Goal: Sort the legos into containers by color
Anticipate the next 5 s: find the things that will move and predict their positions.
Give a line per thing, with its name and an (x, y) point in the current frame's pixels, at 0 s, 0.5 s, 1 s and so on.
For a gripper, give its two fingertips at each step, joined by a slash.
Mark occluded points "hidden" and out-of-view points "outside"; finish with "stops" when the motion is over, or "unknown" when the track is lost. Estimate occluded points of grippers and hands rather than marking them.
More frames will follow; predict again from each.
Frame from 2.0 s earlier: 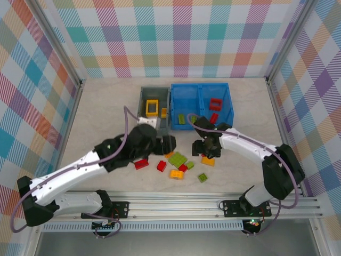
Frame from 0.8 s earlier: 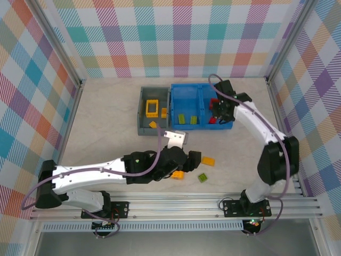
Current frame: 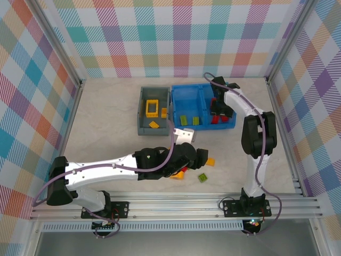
long green brick: hidden hidden hidden (175, 159) hidden hidden hidden hidden hidden (193, 114) (193, 113)
robot's left gripper: (188, 146)/(204, 150) (166, 155)/(182, 153) (166, 163)/(183, 159) (170, 160)/(184, 151) (171, 161)/(183, 150) (170, 162)/(181, 153) (171, 152)/(181, 145) (185, 111)/(195, 107) (184, 111)/(194, 108) (183, 110)/(196, 107) (178, 100)/(188, 97)
robot's right gripper: (216, 114)/(226, 116) (213, 107)/(225, 109) (207, 156)/(218, 156) (206, 156)/(218, 157) (204, 154)/(216, 155) (204, 154)/(216, 155) (203, 149)/(216, 149) (198, 128)/(209, 128) (198, 122)/(208, 123) (197, 125)/(208, 126) (200, 135)/(209, 136)

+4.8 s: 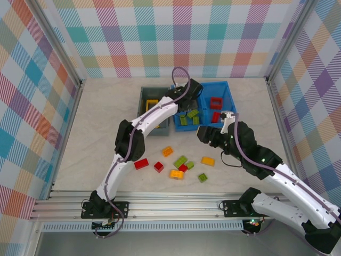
small red brick: (159, 167) (159, 167) hidden hidden hidden hidden (212, 110) (208, 113) stops
robot's left gripper: (181, 106)/(192, 103) (160, 105)/(172, 102) (103, 151)/(112, 146) (104, 157)/(112, 152) (126, 152)/(134, 148) (188, 144)/(200, 145) (207, 144)/(219, 148) (202, 140)/(214, 143) (196, 141)/(209, 144) (171, 156)/(186, 163) (169, 162)/(177, 176)
robot's right gripper: (199, 128)/(209, 129) (179, 157)/(189, 153) (156, 169)/(166, 162) (157, 171)/(164, 166) (170, 150)/(176, 147) (216, 116)/(222, 118) (211, 107)/(215, 109) (203, 110)/(209, 113) (203, 108)/(211, 112) (201, 121)/(212, 122) (204, 163)/(216, 164)

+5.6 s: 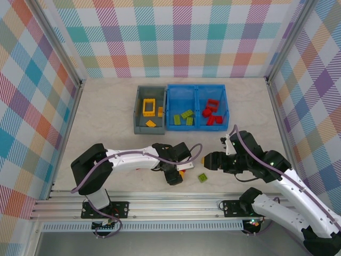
rounded orange brick: (178, 174) (168, 159) (158, 144) hidden hidden (146, 121) stops
robot's left gripper: (173, 167)/(177, 180) (176, 174)/(177, 180) (160, 154)/(164, 159) (143, 118)/(149, 119) (142, 116)/(149, 118) (140, 116)/(150, 118) (141, 104)/(155, 104) (117, 145)/(129, 141) (95, 150)/(104, 143) stops
robot's right gripper: (204, 163)/(216, 165) (204, 163)/(216, 165) (198, 154)/(210, 155) (172, 147)/(184, 144) (171, 146)/(183, 143) (169, 147)/(180, 144) (184, 152)/(197, 150) (155, 171)/(167, 162) (144, 173)/(152, 157) (139, 160)/(145, 150) (141, 159)/(145, 154)

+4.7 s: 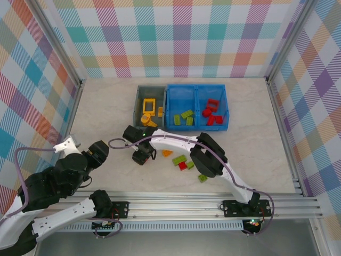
long red brick: (142, 160) hidden hidden hidden hidden (203, 105) stops
long orange brick: hidden hidden hidden (208, 161) (208, 161) (208, 161) (208, 161) (208, 161) (209, 161) (205, 158) (187, 144)
robot's left gripper: (96, 149)/(106, 142) (96, 149)/(106, 142) (128, 133)/(142, 130) (184, 131)/(198, 133) (206, 130)/(219, 135) (201, 136)/(214, 141) (203, 156)/(216, 154) (203, 163)/(211, 154) (207, 165)/(212, 157) (206, 160)/(209, 156) (179, 128)/(183, 123)
robot's right gripper: (140, 160)/(146, 152) (143, 159)/(146, 155) (192, 115)/(198, 114) (206, 107)/(212, 108) (201, 101)/(208, 103) (203, 95)/(212, 97) (225, 109)/(237, 111) (231, 131)/(243, 132) (233, 137)/(245, 139) (233, 138)/(245, 139) (221, 137)/(232, 136)

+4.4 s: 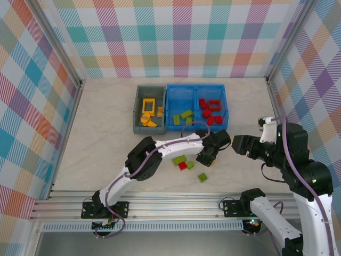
long orange brick: (209, 161) (190, 147) (172, 133) (153, 119) stops
robot's left gripper: (206, 161)/(210, 156) (191, 140)/(194, 135) (140, 112)/(145, 109) (146, 116)/(151, 115) (144, 117)/(154, 117) (137, 108)/(150, 105) (132, 147)/(144, 150) (130, 152)/(143, 154) (131, 152)/(143, 153) (132, 152)/(143, 153) (145, 149)/(155, 150)
robot's right gripper: (233, 138)/(245, 139) (226, 138)/(237, 137) (186, 150)/(196, 145) (178, 147)/(189, 142) (170, 150)/(181, 144) (173, 169)/(184, 165) (172, 177)/(185, 174) (175, 173)/(188, 170) (173, 170)/(185, 166) (177, 169)/(183, 167) (181, 162)/(188, 160)

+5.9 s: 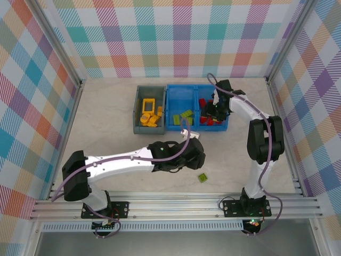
small green brick: hidden hidden hidden hidden hidden hidden (180, 115) hidden (178, 100) stops
robot's left gripper: (188, 153)/(200, 157) (182, 161)/(197, 162) (179, 165)/(192, 160) (180, 163)/(186, 160) (182, 140)/(188, 138) (176, 111)/(182, 109) (174, 107)/(184, 104) (179, 102)/(191, 98) (158, 116)/(171, 114) (134, 149)/(144, 150) (133, 152)/(143, 154)
robot's right gripper: (203, 116)/(211, 119) (207, 111)/(217, 114) (217, 135)/(229, 136) (218, 142)/(230, 144) (211, 144)/(221, 143) (195, 146)/(205, 143) (188, 148)/(199, 144) (188, 155)/(201, 151) (181, 159)/(194, 160) (177, 153)/(188, 161) (177, 155)/(182, 160)

